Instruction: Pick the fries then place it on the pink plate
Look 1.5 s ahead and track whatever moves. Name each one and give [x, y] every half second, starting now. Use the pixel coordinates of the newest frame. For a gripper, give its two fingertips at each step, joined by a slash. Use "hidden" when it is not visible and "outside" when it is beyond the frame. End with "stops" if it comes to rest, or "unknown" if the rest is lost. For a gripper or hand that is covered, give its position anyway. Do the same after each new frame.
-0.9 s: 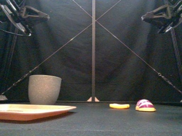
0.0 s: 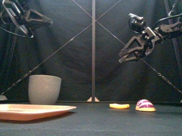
left gripper: [52, 22]/[51, 24] [52, 23]/[51, 24] [52, 26]/[51, 27] [52, 27]/[51, 29]
right gripper: [119, 55]/[119, 61] [116, 83]/[119, 87] [120, 99]/[122, 100] [120, 106]/[123, 105]

